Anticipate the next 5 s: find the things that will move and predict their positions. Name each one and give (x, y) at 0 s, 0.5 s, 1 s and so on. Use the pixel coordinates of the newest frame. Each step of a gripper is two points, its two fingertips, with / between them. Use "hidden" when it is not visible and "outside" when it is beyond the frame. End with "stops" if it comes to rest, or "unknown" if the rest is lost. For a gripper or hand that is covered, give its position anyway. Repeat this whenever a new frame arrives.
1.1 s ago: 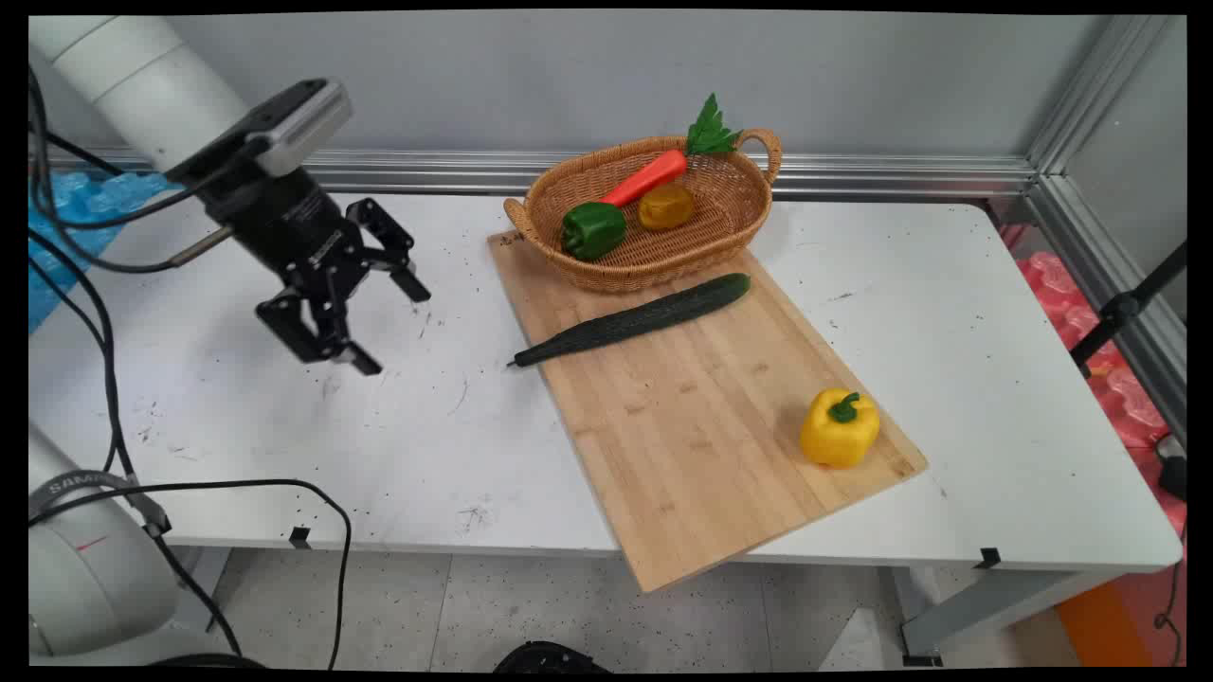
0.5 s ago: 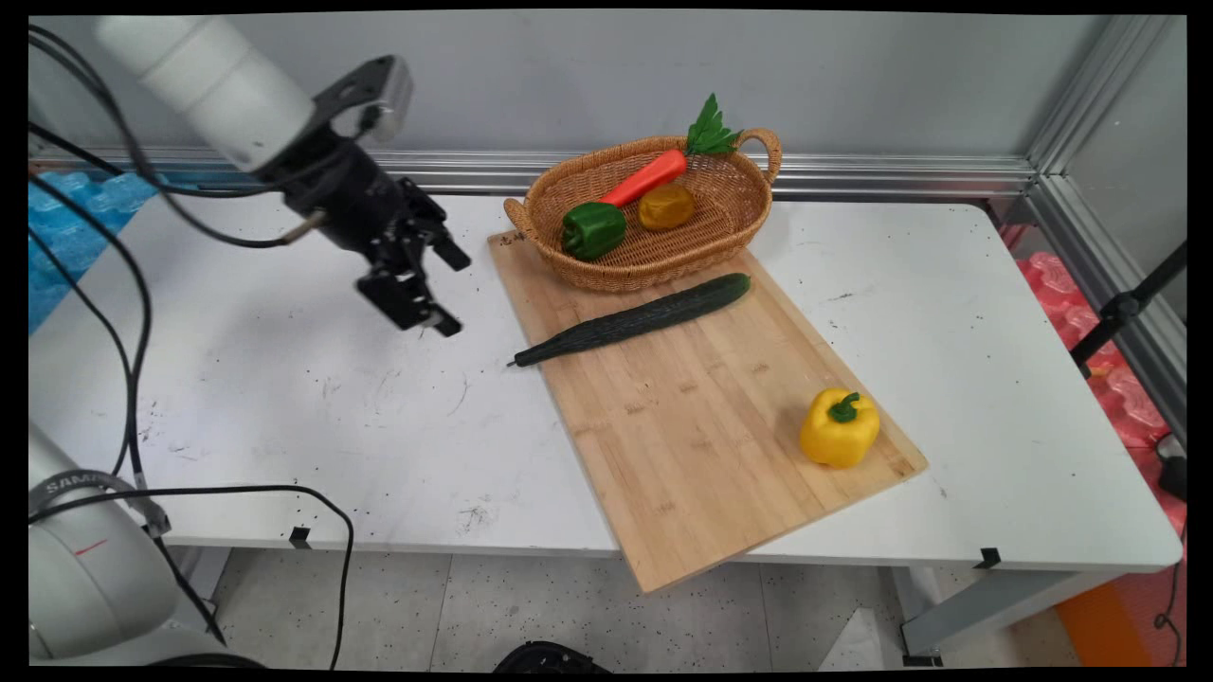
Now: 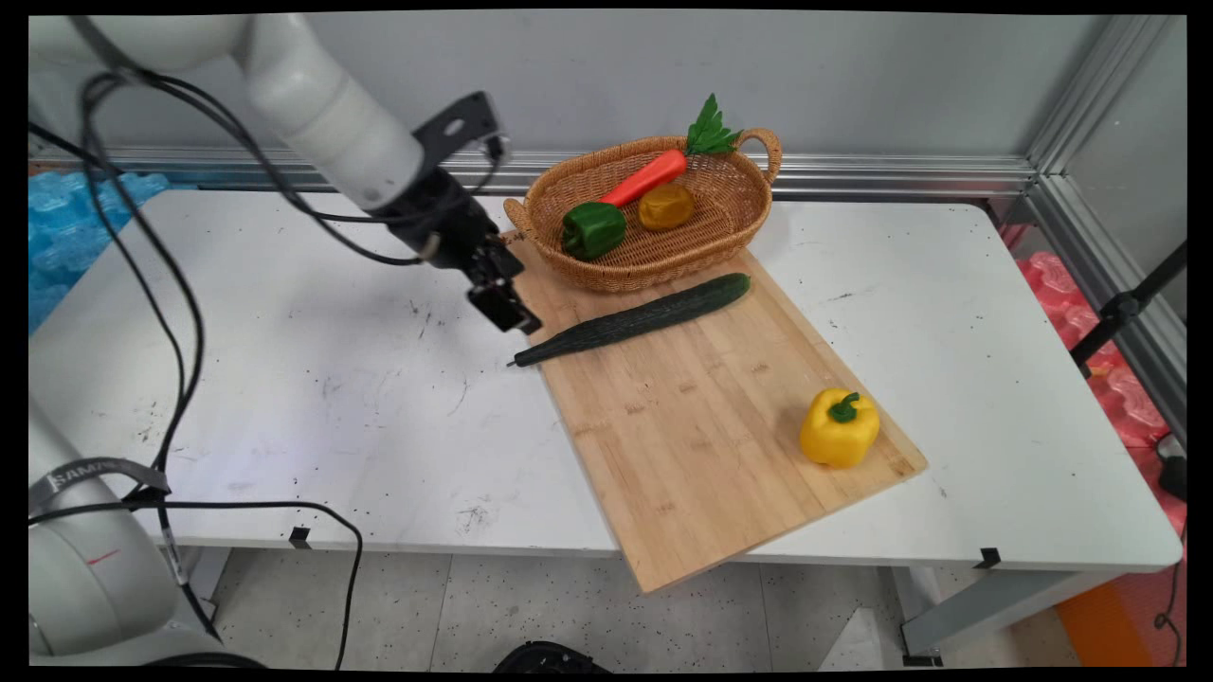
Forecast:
dark green cucumber: (635, 320) (635, 320) (635, 320) (636, 321) (633, 308) (621, 260) (609, 211) (607, 175) (616, 152) (631, 181) (648, 218)
black robot gripper: (533, 328)/(517, 269) (580, 337)/(561, 285) (621, 346)/(599, 298) (628, 341)/(613, 311) (621, 329)/(608, 300) (605, 279)/(592, 251) (589, 229)/(575, 202) (590, 192)/(576, 166) (610, 169)/(597, 144) (633, 195)/(620, 171) (660, 227)/(646, 203)

